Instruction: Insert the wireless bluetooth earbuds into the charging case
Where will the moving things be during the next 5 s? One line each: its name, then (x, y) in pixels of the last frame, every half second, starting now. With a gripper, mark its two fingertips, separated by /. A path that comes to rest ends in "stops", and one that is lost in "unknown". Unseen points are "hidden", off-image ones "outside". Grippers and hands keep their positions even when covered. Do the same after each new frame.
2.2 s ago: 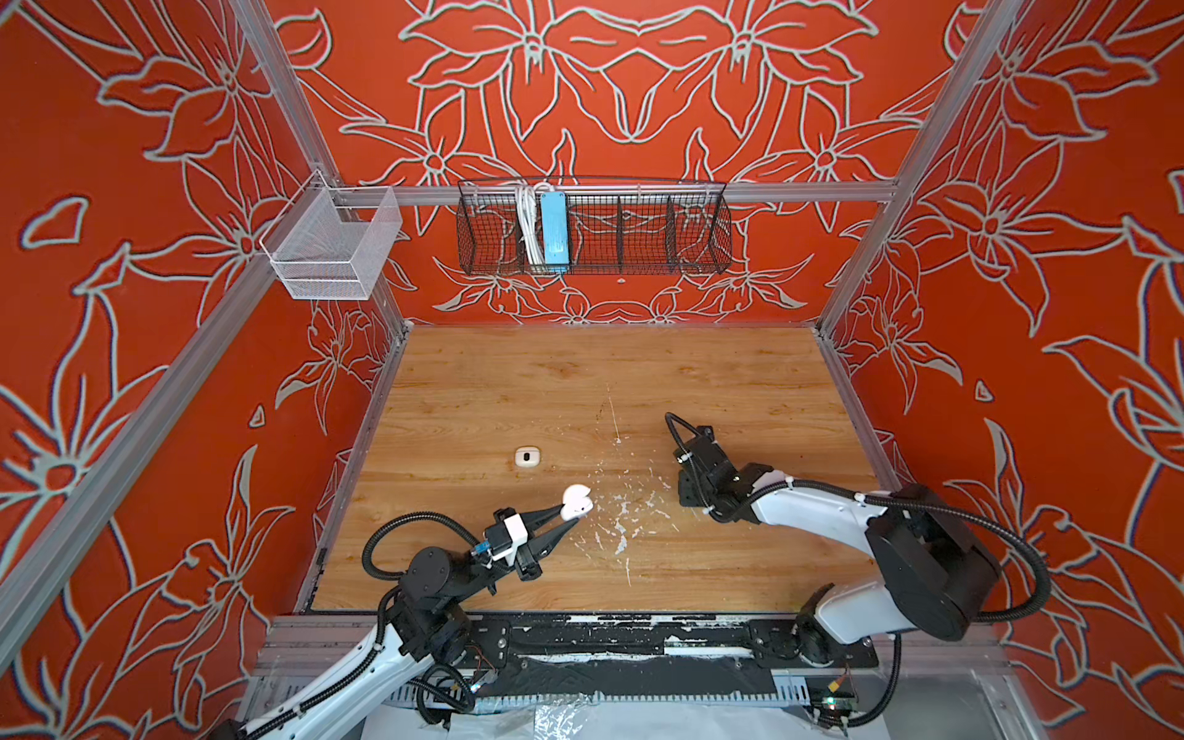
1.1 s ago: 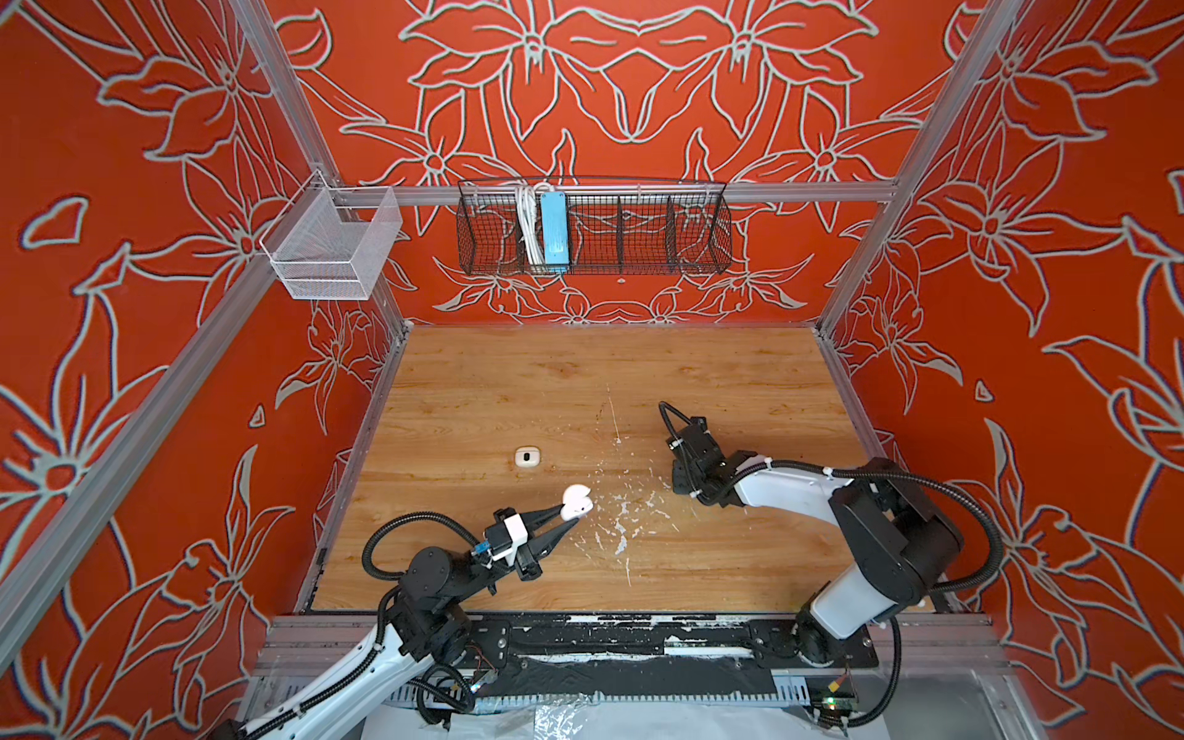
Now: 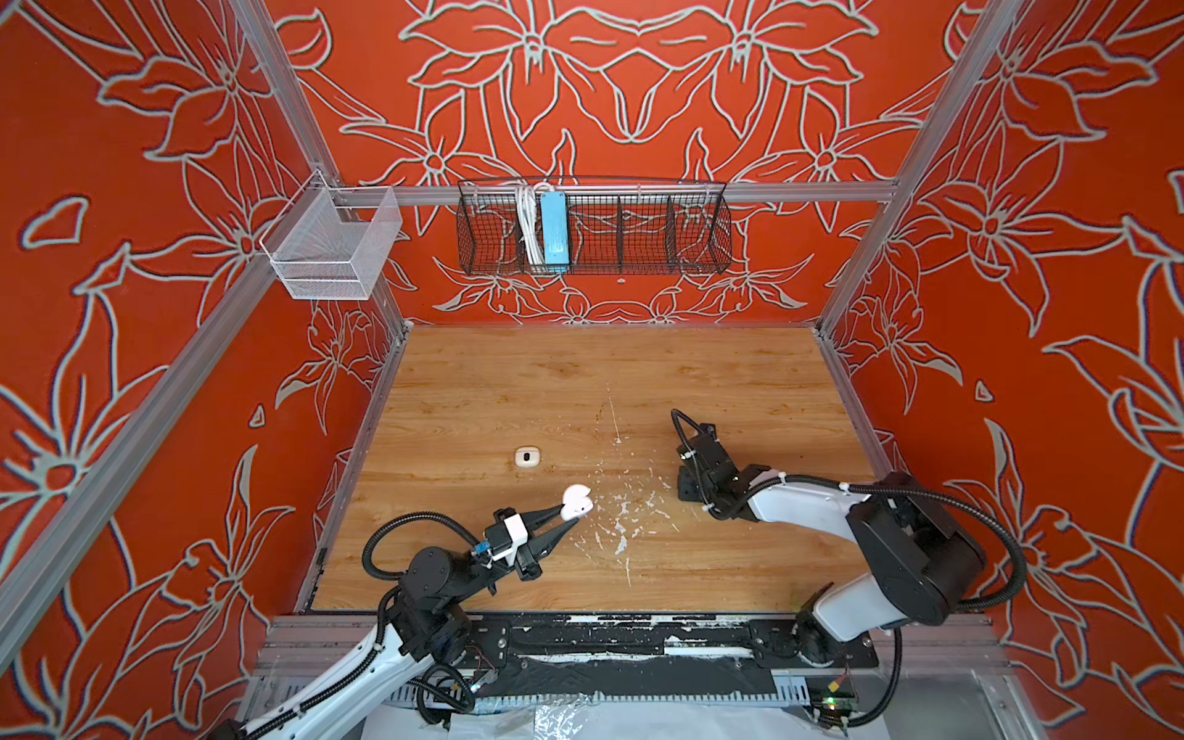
white round charging case: (577, 501) (577, 501) (575, 488) (566, 481) (557, 479) (554, 478) (552, 477) (551, 477) (555, 481) (566, 490) (576, 499)
white earbud: hidden hidden (635, 474) (579, 479) (565, 475) (561, 474) (558, 475) (556, 476) (559, 481) (570, 492) (580, 502)
left gripper: (566, 505)/(577, 516) (566, 505)/(579, 516) (564, 492)/(579, 501) (555, 487)/(570, 496) (547, 485)/(564, 494) (545, 485)/(561, 494) (544, 485)/(561, 494) (543, 485)/(560, 494) (546, 488)/(562, 498) (556, 496)/(571, 507) (566, 504)/(579, 516)
right gripper: (681, 496)/(692, 499) (670, 474)/(672, 490) (633, 461)/(635, 474) (588, 464)/(579, 472) (576, 461)/(567, 470) (571, 461)/(562, 470) (568, 463)/(558, 472) (565, 466)/(557, 475) (569, 472)/(560, 486) (580, 484)/(566, 508) (591, 495)/(573, 531)

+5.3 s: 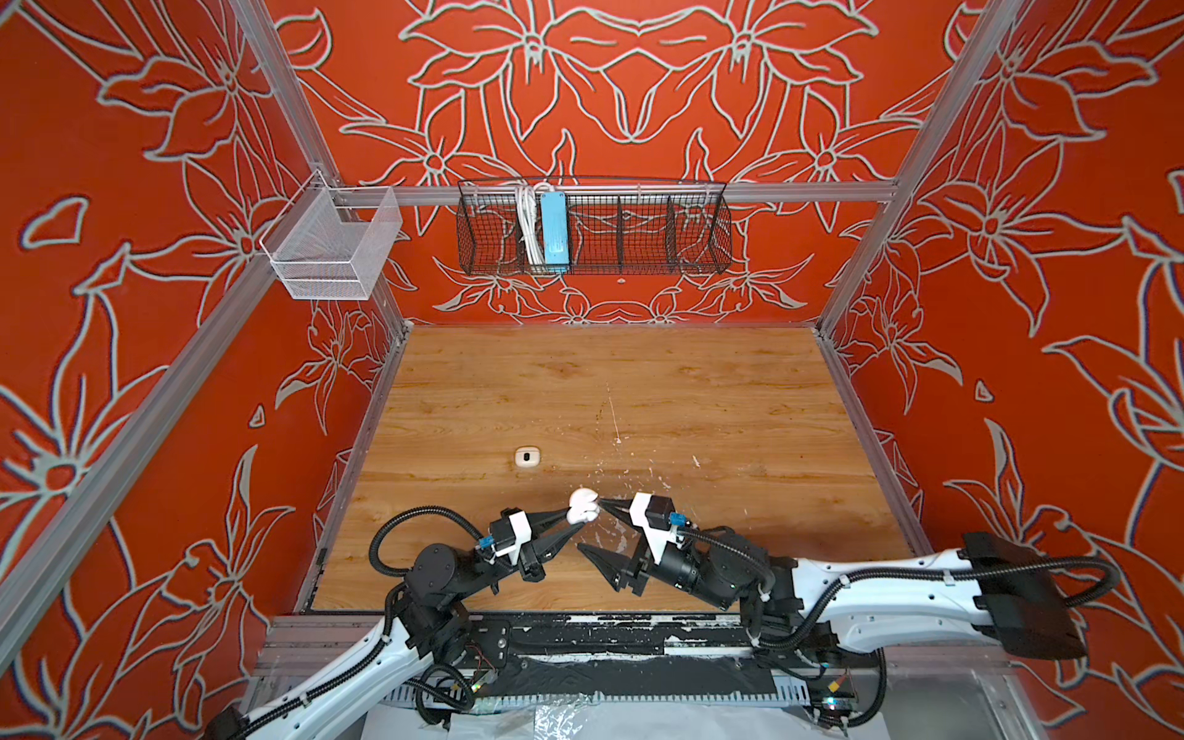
right gripper: (598, 501)/(577, 544) (598, 503)/(580, 541) (599, 510)/(582, 549) (592, 504)/(574, 543) (596, 498)/(578, 534) (587, 503)/(573, 531) (579, 499)/(568, 520) (577, 497)/(567, 518) (597, 495)/(585, 517) (616, 493)/(606, 506) (601, 503)/(594, 510)

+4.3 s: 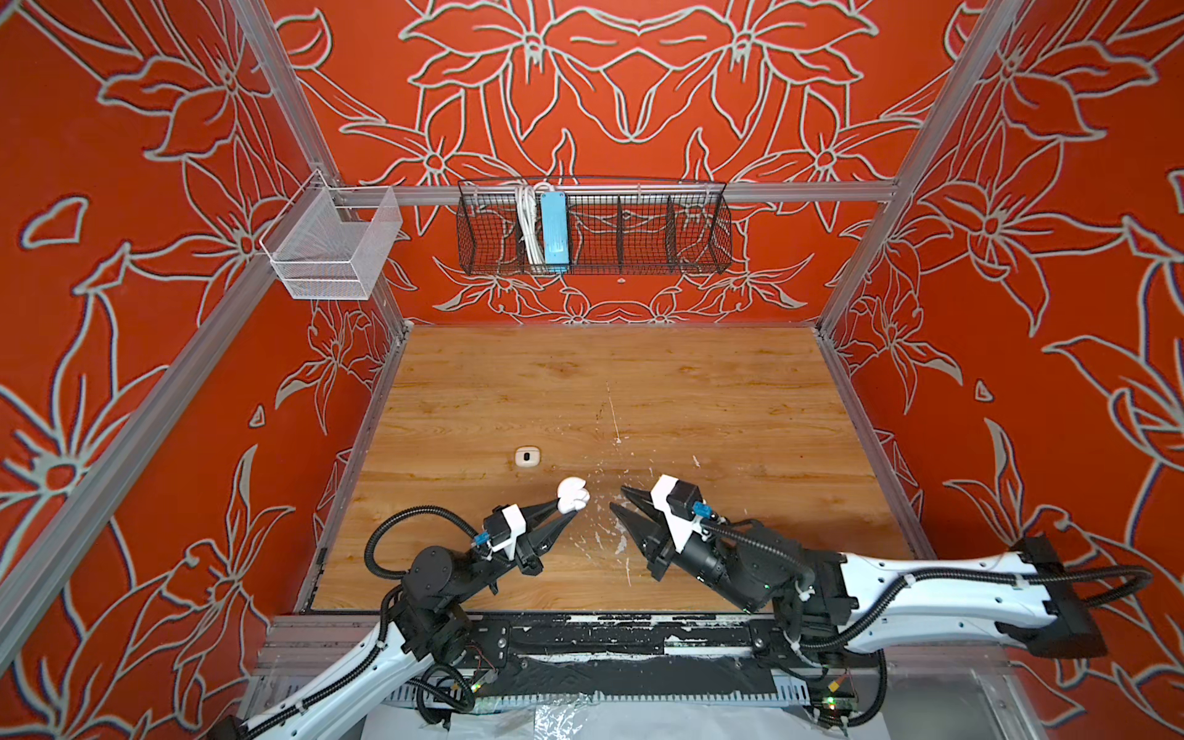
white round charging case: (574, 494) (575, 496) (575, 497) (574, 496) (572, 495) (570, 492) (567, 486) (562, 479) (558, 476) (579, 494) (599, 516)
white earbud: (577, 498) (578, 500) (578, 501) (577, 499) (576, 498) (574, 496) hidden hidden (561, 479) (583, 498) hidden
left gripper: (562, 498)/(575, 511) (564, 501)/(576, 513) (564, 502)/(577, 514) (562, 501)/(576, 512) (561, 500)/(574, 511) (559, 498)/(572, 511) (556, 493)/(567, 505) (551, 488)/(562, 499) (547, 484)/(561, 494) (568, 499)/(581, 511) (588, 516)/(598, 531)
right gripper: (622, 488)/(610, 505) (607, 499)/(599, 509) (595, 504)/(589, 510) (590, 499)/(582, 512) (586, 497)/(573, 520) (579, 496)/(570, 513) (573, 490)/(564, 503) (566, 482)/(557, 494) (565, 483)/(556, 499) (612, 455)/(600, 465) (629, 455)/(616, 463)

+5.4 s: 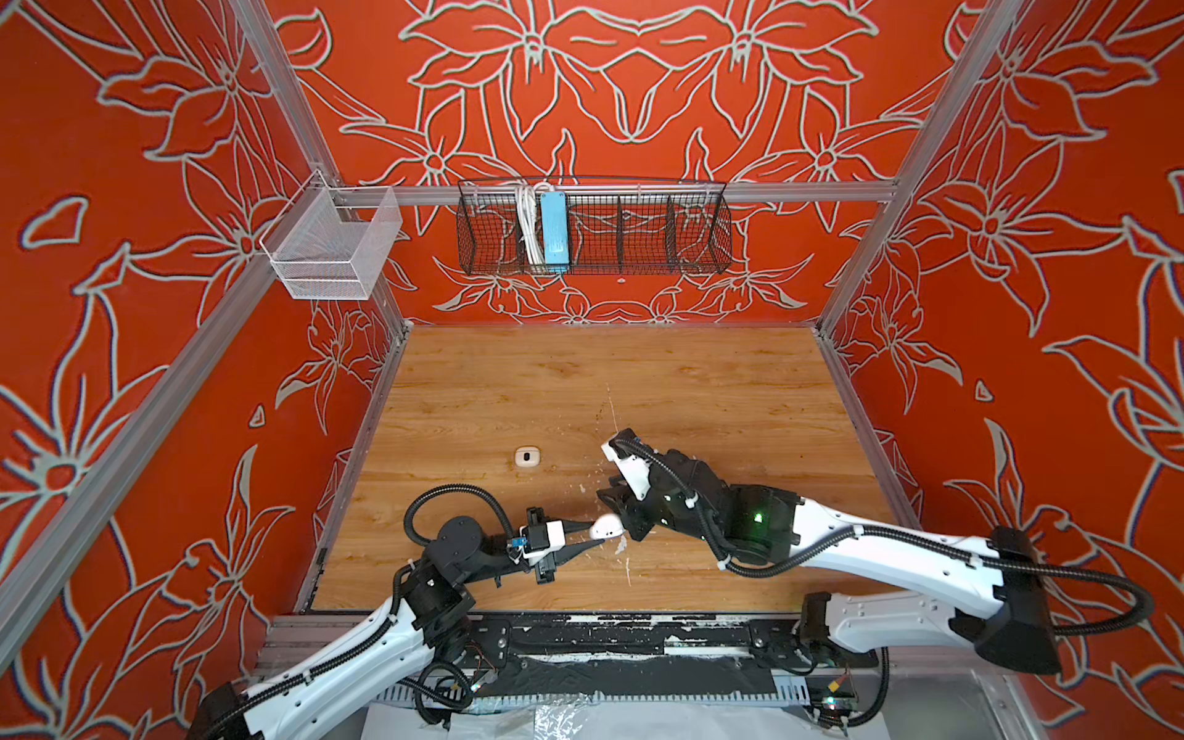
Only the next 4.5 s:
white round charging case: (607, 527) (607, 525) (606, 497) (605, 466) (607, 470) stops
left gripper: (596, 524)/(603, 540) (594, 520)/(603, 536) (597, 493)/(604, 507) (599, 464)/(605, 475) (601, 466)/(607, 479) (598, 468)/(605, 481) (531, 453)/(551, 458) (479, 459)/(503, 462) (496, 431)/(501, 451) (498, 435)/(503, 453)
right gripper: (612, 481)/(599, 494) (616, 485)/(603, 499) (668, 462)/(689, 468) (729, 437)/(792, 431) (757, 453)/(820, 455) (760, 437)/(821, 442) (753, 438)/(809, 441) (746, 437)/(797, 437) stops

